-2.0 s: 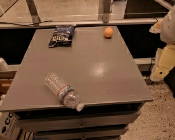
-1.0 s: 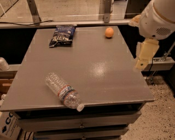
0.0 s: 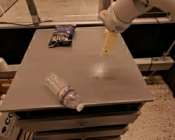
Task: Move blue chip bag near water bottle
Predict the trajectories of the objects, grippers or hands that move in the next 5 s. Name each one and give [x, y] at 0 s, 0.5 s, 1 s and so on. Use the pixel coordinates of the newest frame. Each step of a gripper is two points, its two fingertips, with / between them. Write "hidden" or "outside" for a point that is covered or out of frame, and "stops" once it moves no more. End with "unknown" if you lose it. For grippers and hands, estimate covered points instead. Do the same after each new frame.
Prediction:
blue chip bag: [62, 36] [62, 36] [62, 36] [62, 36] [62, 36] [62, 36] [62, 36] [61, 34] [63, 32] [66, 32] [69, 32]
robot gripper: [99, 15]/[102, 55] [97, 14]/[99, 54] [92, 11]/[93, 52] [86, 14]/[84, 51] [81, 17]/[76, 50] [75, 20]/[69, 49] [70, 23]/[64, 48] [66, 30]/[63, 40] [67, 31]/[66, 34] [70, 28]/[69, 31] [74, 27]/[73, 30]

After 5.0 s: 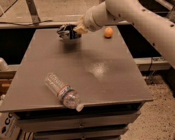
blue chip bag: [69, 32] [74, 39] [80, 46] [88, 55] [92, 62] [89, 66] [84, 70] [81, 71] stops
clear plastic water bottle: [63, 91] [63, 91] [63, 91] [63, 91] [63, 91] [63, 91] [63, 91] [63, 91] [62, 92] [60, 94] [59, 95]
robot gripper: [74, 27]/[73, 30] [81, 31]/[79, 35] [88, 38]/[87, 43] [97, 47]/[97, 53] [103, 55]/[103, 62] [100, 61]/[100, 68] [94, 67]/[96, 74] [89, 70]/[91, 77] [88, 72]/[89, 78] [88, 69]/[91, 81] [88, 67]/[92, 83]

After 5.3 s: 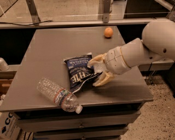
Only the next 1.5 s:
robot gripper: [88, 65]/[93, 85] [89, 53]/[100, 92] [95, 48]/[105, 94] [99, 48]/[108, 93]

